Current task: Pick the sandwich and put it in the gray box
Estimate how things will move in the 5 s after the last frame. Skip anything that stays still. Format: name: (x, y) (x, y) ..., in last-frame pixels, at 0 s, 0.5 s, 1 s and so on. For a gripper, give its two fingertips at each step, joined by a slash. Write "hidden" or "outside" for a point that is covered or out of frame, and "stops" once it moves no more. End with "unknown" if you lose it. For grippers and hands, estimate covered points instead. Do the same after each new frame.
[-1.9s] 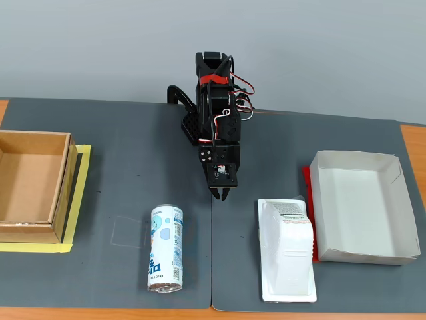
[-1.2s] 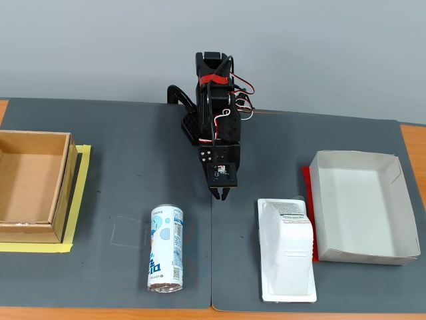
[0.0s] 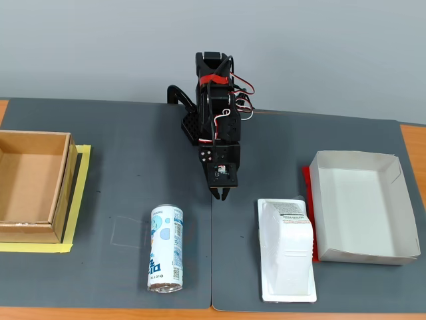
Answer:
gripper: (221, 200)/(221, 200) (228, 196)/(228, 196) (247, 194)/(246, 194) (284, 199)/(284, 199) (307, 214)/(307, 214) (309, 217)/(308, 217) (300, 213)/(276, 220) (306, 214)/(283, 224) (313, 224)/(289, 234) (309, 227)/(286, 236) (303, 231)/(285, 237)

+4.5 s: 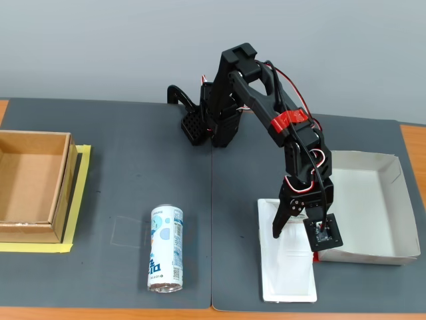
sandwich in white plastic pack: (287, 249) (293, 249) (298, 248) (304, 248) (331, 231) (378, 216) (394, 209) (393, 209) (374, 222) stops
gripper: (309, 227)/(286, 236) (303, 231)/(285, 237) (302, 231)/(295, 234) (308, 221)/(301, 223) (326, 198)/(319, 202) (371, 183)/(366, 188) (392, 179)/(388, 184) (392, 179)/(388, 184) (392, 179)/(379, 198) (383, 192)/(379, 196) (300, 217)/(300, 217)

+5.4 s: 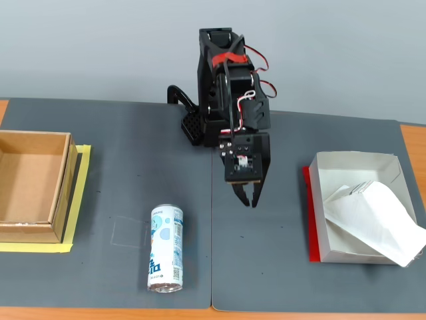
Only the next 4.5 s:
gripper: (254, 208)/(254, 208) (226, 191)/(226, 191) (220, 194)/(220, 194) (218, 197)/(218, 197) stops

